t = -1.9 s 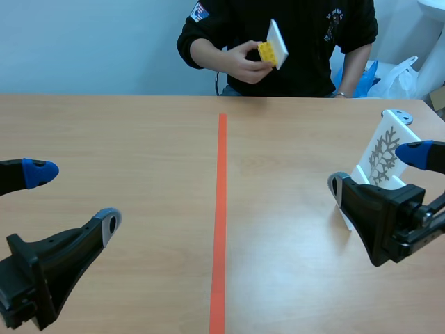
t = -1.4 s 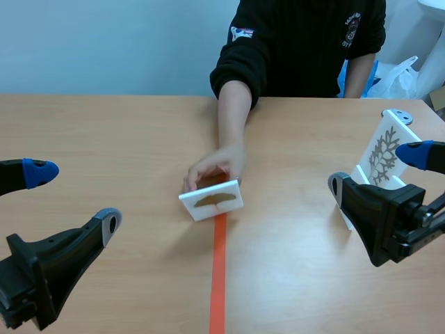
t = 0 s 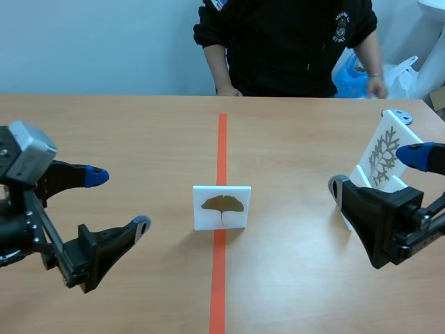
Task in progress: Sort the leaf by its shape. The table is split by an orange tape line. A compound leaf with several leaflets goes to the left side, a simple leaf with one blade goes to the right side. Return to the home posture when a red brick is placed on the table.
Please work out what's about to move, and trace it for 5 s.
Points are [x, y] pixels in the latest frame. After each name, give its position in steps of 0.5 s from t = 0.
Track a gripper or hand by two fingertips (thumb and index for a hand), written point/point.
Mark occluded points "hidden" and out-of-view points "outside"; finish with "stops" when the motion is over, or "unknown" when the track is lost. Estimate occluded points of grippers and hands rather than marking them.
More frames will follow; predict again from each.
ginkgo leaf card on yellow brick: [222, 207] [222, 207] [222, 207] [221, 207] [221, 206] [220, 205] [181, 168] [117, 136] [64, 150] [41, 166] [43, 175]
hand on the left: [242, 97]/[235, 102] [302, 58]/[300, 63] [360, 0]/[367, 2] [358, 0]/[364, 0] [360, 0]/[366, 1] [362, 0]/[369, 1] [363, 0]/[370, 1] [363, 0]/[370, 0] outside outside [335, 14]/[341, 15]
hand on the right: [369, 97]/[381, 99] [375, 68]/[382, 66] outside outside outside outside outside [342, 94]/[347, 95] [342, 94]/[348, 95] [346, 100]/[353, 101] [355, 100]/[363, 100]
robot's left gripper: [103, 178]/[141, 215] [158, 185]/[188, 225] [203, 184]/[233, 223] [208, 199]/[236, 240] [215, 204]/[235, 228] [217, 205]/[218, 206] [193, 161]/[194, 161] [109, 123]/[110, 123] [52, 152]/[53, 152] [38, 167]/[40, 167] [42, 171]/[44, 171]

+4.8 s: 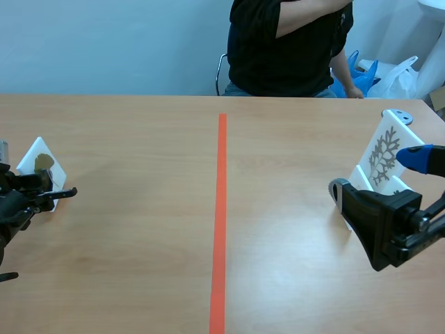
ginkgo leaf card on yellow brick: [42, 174] [45, 177] [49, 179] [52, 182] stops
maple leaf card on green brick: hidden hidden hidden hidden hidden hidden [253, 111] [212, 188] [216, 214] [218, 218] [218, 218]
hand on the left: [346, 0]/[355, 0] [317, 35]/[321, 37] [288, 70]/[286, 74] [264, 97]/[259, 104] outside outside [257, 112]/[239, 117] [232, 185]/[186, 185] [241, 197]/[187, 200] [250, 169]/[192, 177] [248, 133]/[216, 140]
robot's left gripper: [40, 171]/[41, 171] [36, 175]/[55, 172] outside/[49, 136] [49, 113]/[102, 125] [87, 131]/[145, 159] [89, 151]/[148, 183] [89, 148]/[148, 179] [92, 157]/[150, 190] [95, 168]/[152, 204] [103, 154]/[159, 198] [118, 182]/[163, 220]

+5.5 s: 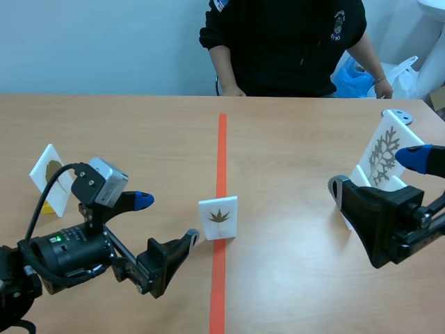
maple leaf card on green brick: [218, 218] [218, 218] [218, 218] [218, 218] [218, 217] [211, 211] [159, 199] [97, 190] [68, 198] [62, 204] [61, 205]
red and green brick flower: hidden hidden hidden hidden hidden [363, 94] [382, 90] hidden hidden hidden hidden
hand on the right: [378, 99]/[387, 102] [353, 99]/[359, 101] [338, 98]/[343, 100] [340, 100]/[346, 102] [341, 102]/[346, 103] [355, 96]/[361, 95] [375, 86]/[389, 82] outside outside outside outside
robot's left gripper: [151, 200]/[191, 228] [179, 202]/[217, 229] [204, 199]/[241, 228] [207, 207]/[232, 230] [224, 205]/[227, 207] [221, 204]/[222, 205] [171, 171]/[171, 171] [90, 178]/[91, 178] [64, 185]/[65, 184] [56, 199]/[64, 198] [40, 182]/[52, 181]

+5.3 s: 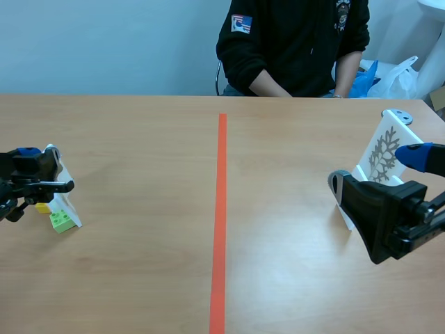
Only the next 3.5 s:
red and green brick flower: hidden hidden hidden [307, 80] [222, 166] [222, 180] [223, 194] [223, 202]
hand on the left: outside outside outside [321, 74]/[306, 96] [250, 156]/[210, 183] [250, 130]/[221, 149] [250, 104]/[233, 116] [250, 89]/[241, 96]
robot's left gripper: [34, 151]/[47, 151] [15, 83]/[83, 90] [61, 129]/[128, 151] [62, 130]/[129, 152] [71, 166]/[133, 189] [71, 167]/[133, 190] stops

